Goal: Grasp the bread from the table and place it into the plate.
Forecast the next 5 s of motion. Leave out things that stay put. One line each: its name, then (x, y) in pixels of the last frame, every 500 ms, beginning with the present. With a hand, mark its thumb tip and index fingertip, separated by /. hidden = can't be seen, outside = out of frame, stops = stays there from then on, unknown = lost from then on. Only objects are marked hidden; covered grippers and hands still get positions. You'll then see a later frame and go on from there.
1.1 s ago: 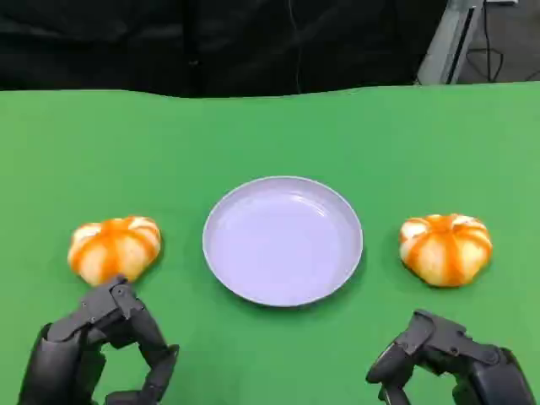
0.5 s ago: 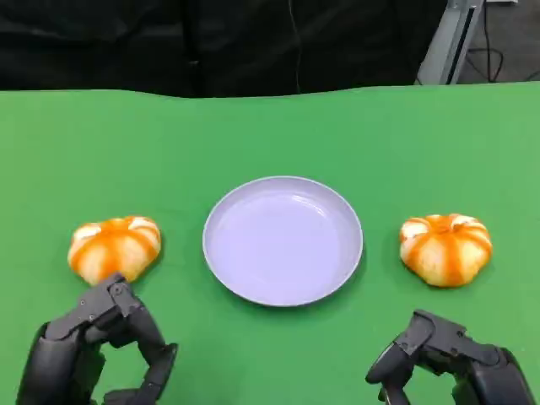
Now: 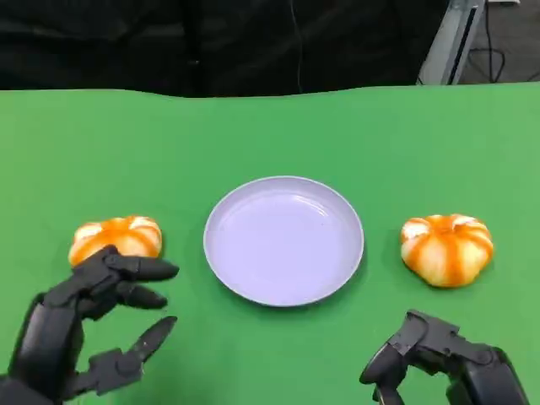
orange striped bread bun: (115, 251) (115, 251) (115, 251) (115, 251) (127, 238) (167, 199) (226, 187) (279, 210) (288, 261) stops
left robot hand: (175, 318)/(177, 270) (166, 314)/(172, 221) (153, 295)/(161, 216) (146, 274)/(150, 221) (155, 258)/(163, 220) (189, 220)/(200, 188) (245, 211)/(259, 179) (295, 229)/(313, 192) (292, 246)/(322, 172) (275, 248)/(312, 165) (227, 274)/(249, 187)
right robot hand: (381, 386)/(363, 380) (379, 384)/(360, 379) (378, 383)/(359, 378) (377, 385)/(358, 379) (376, 384)/(358, 379) (375, 380)/(356, 375) (374, 381)/(354, 377) (373, 386)/(353, 381) stops

